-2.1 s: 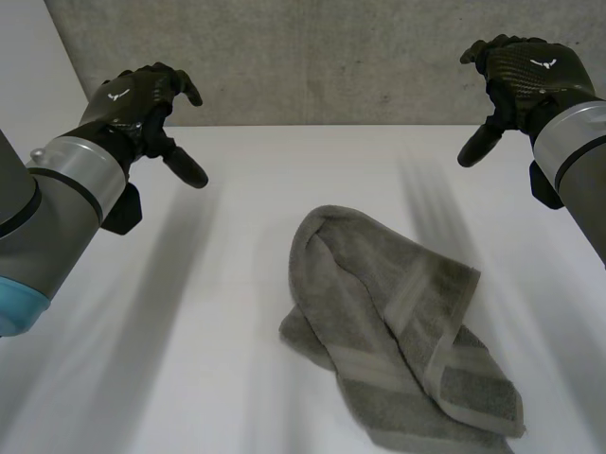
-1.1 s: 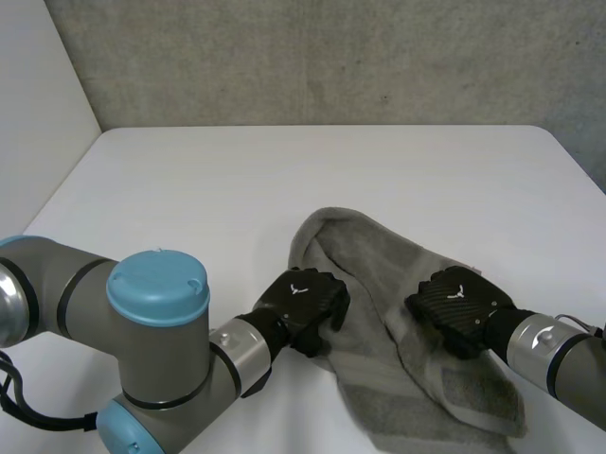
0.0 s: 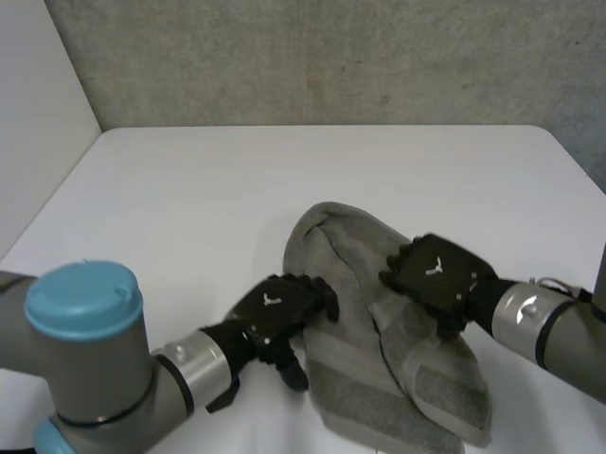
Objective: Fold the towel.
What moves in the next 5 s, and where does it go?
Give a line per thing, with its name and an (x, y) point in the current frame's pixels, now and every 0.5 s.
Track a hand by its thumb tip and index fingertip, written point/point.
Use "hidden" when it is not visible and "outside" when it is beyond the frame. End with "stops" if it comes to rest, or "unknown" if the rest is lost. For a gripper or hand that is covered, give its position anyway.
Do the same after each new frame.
gray towel: (378, 331) (377, 333) (377, 324) (378, 294) (333, 171) (298, 235) (309, 275) (309, 278) (307, 278) (303, 278) (294, 275)
left robot hand: (301, 388)/(333, 320) (337, 395)/(350, 376) (329, 414)/(365, 358) (310, 324)/(331, 295) (185, 127)/(193, 113) (146, 174)/(153, 161) (155, 223)/(163, 203) (219, 234)/(233, 176) (223, 240)/(236, 198) (207, 241)/(217, 223) (169, 224)/(177, 210)
right robot hand: (445, 336)/(384, 280) (432, 345)/(390, 307) (465, 289)/(445, 272) (458, 248)/(441, 231) (473, 64)/(459, 49) (447, 186)/(434, 180) (461, 235)/(447, 219) (460, 288)/(426, 230) (461, 311)/(420, 241) (463, 325)/(420, 254) (470, 338)/(423, 272)

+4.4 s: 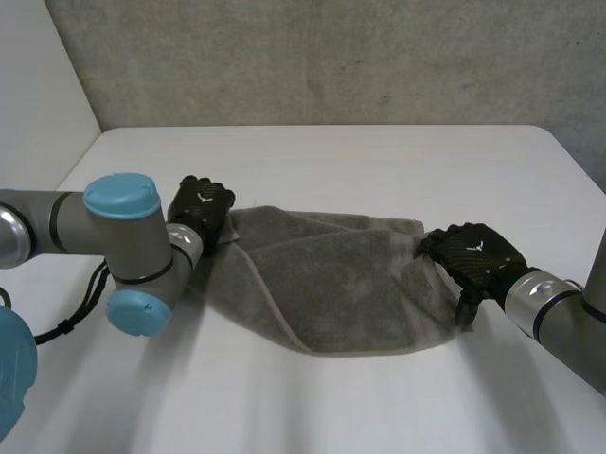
gray towel: (305, 278) (295, 275) (286, 273) (289, 276) (292, 276) (294, 276) (294, 276) (294, 275) (294, 275) (289, 274) (287, 272)
left robot hand: (214, 244)/(224, 225) (177, 227)/(185, 213) (140, 210)/(146, 201) (123, 239)/(131, 230) (167, 264)/(181, 214) (190, 270)/(206, 206) (199, 262)/(214, 204) (204, 256)/(217, 208) (194, 261)/(198, 236) (168, 239)/(171, 224) (138, 239)/(143, 223)
right robot hand: (462, 323)/(419, 251) (469, 336)/(423, 269) (476, 349)/(426, 287) (481, 344)/(436, 289) (482, 345)/(438, 291) (481, 348)/(438, 295) (479, 352)/(436, 299) (477, 355)/(434, 302) (477, 357)/(433, 304) (472, 355)/(429, 305) (464, 362)/(425, 316)

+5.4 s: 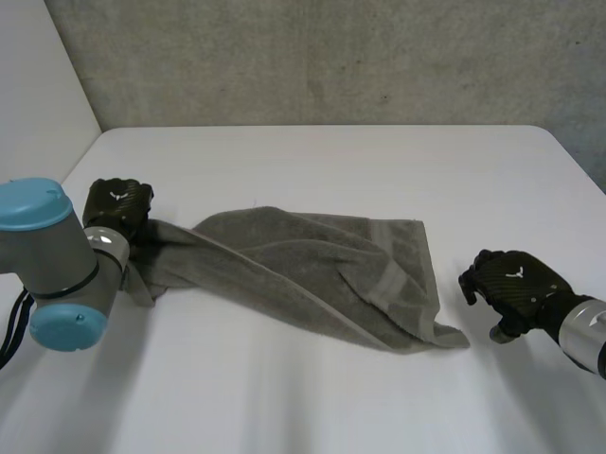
gray towel: (289, 272) (289, 272) (289, 272) (292, 183) (295, 157) (265, 80) (289, 217) (307, 235) (303, 244) (298, 253) (303, 266)
left robot hand: (139, 242)/(144, 226) (142, 246)/(147, 230) (145, 247)/(150, 231) (83, 107)/(96, 89) (91, 54)/(104, 38) outside (155, 245)/(165, 232) (154, 280)/(165, 265) (140, 277)/(152, 264) (127, 275)/(139, 262) (116, 272)/(128, 260)
right robot hand: (497, 337)/(472, 302) (484, 358)/(459, 326) (452, 343)/(431, 324) (525, 112)/(505, 96) (498, 27)/(483, 12) outside (449, 250)/(431, 236) (530, 252)/(511, 230) (502, 269)/(479, 226) (473, 286)/(447, 222) (485, 317)/(432, 247)

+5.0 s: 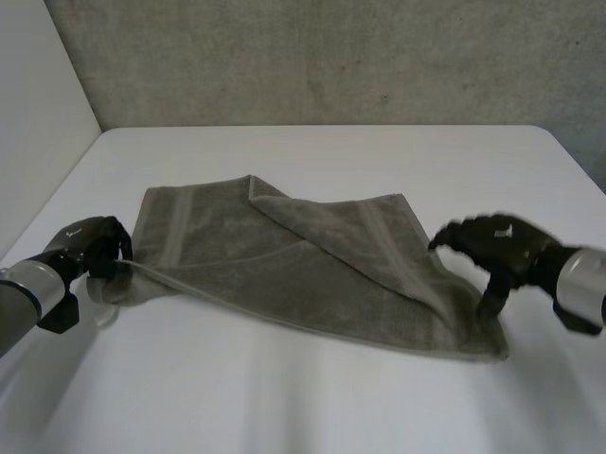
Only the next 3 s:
gray towel: (303, 266) (301, 266) (298, 263) (295, 261) (301, 196) (297, 121) (289, 55)
left robot hand: (116, 272)/(128, 260) (116, 273)/(129, 262) (117, 275)/(130, 263) (117, 276)/(131, 265) (50, 126)/(64, 104) outside outside
right robot hand: (485, 317)/(432, 247) (474, 372)/(429, 322) (467, 350)/(433, 317) (459, 328)/(437, 312) (534, 122)/(517, 99) outside outside

